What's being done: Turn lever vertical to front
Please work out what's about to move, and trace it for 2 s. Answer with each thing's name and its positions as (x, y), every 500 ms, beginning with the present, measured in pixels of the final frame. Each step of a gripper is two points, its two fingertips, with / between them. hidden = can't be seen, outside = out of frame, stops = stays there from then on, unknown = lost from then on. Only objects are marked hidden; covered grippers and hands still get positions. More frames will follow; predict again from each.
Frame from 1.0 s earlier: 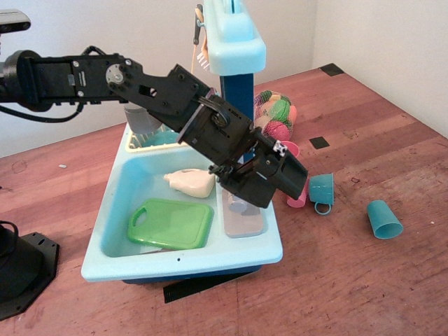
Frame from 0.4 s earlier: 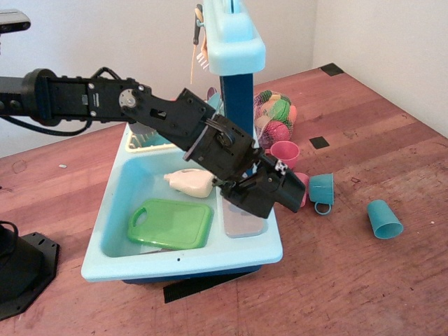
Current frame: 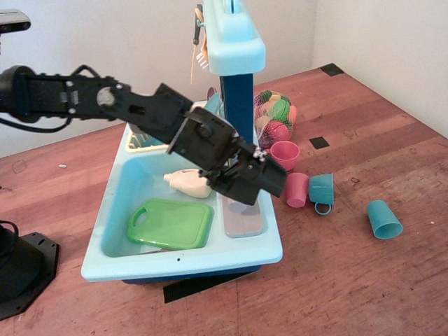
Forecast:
black robot gripper: (236, 191)/(230, 176) (232, 192)/(225, 177) (228, 194)/(221, 178) (199, 210)/(194, 193) (173, 229)/(168, 210)

